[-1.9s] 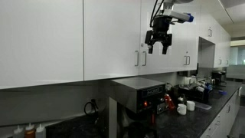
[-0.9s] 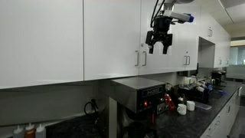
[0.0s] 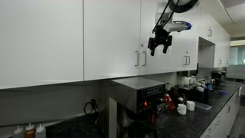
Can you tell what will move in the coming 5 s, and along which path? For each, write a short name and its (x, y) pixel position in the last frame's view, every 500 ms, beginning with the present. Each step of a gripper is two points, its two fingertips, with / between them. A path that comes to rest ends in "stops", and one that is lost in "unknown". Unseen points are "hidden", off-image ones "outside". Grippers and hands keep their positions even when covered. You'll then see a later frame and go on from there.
gripper: (164, 53)/(153, 56) (164, 51)/(153, 55) (165, 50)/(153, 55) (165, 53)/(153, 58) (165, 52)/(153, 57) (164, 51)/(153, 56) (161, 51)/(150, 55) (157, 52)/(147, 57) (156, 52)/(146, 57) (156, 53)/(146, 58) (156, 55)/(145, 59)

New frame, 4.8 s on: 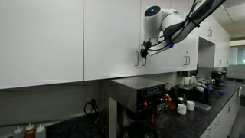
white cabinet door with metal handle: (155, 35) (155, 35) (155, 35) (155, 35) (156, 35) (158, 35) (159, 35) (162, 35) (165, 36) (167, 36) (169, 36)
gripper: (156, 54)/(145, 59) (155, 55)/(144, 59) (155, 54)/(145, 58) (156, 52)/(146, 57) (160, 50)/(148, 55) (164, 49)/(152, 55) (167, 49)/(155, 55) (173, 49)/(161, 54) (180, 48)/(167, 54) (187, 47)/(173, 53) (190, 47)/(176, 53)

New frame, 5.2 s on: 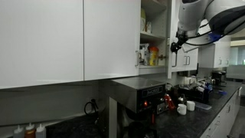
white cabinet door with metal handle: (170, 36) (172, 36) (174, 36) (177, 37) (180, 37) stops
gripper: (191, 48)/(176, 53) (193, 48)/(179, 53) (200, 48)/(184, 53) (209, 45)/(193, 52) (218, 43)/(201, 50) (221, 43)/(204, 50) (224, 41)/(206, 48) (226, 40)/(207, 47) stops

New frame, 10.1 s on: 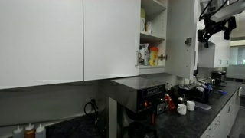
gripper: (226, 39)/(207, 47) (226, 39)/(207, 47) (226, 39)/(207, 47) (226, 39)/(207, 47) (226, 39)/(207, 47) (226, 39)/(207, 47) (226, 39)/(207, 47) (226, 39)/(207, 47) (226, 39)/(207, 47) (226, 39)/(207, 47) (198, 56)/(183, 61)

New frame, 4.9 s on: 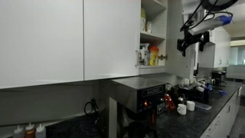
gripper: (200, 51)/(185, 55) (197, 56)/(181, 61) stops

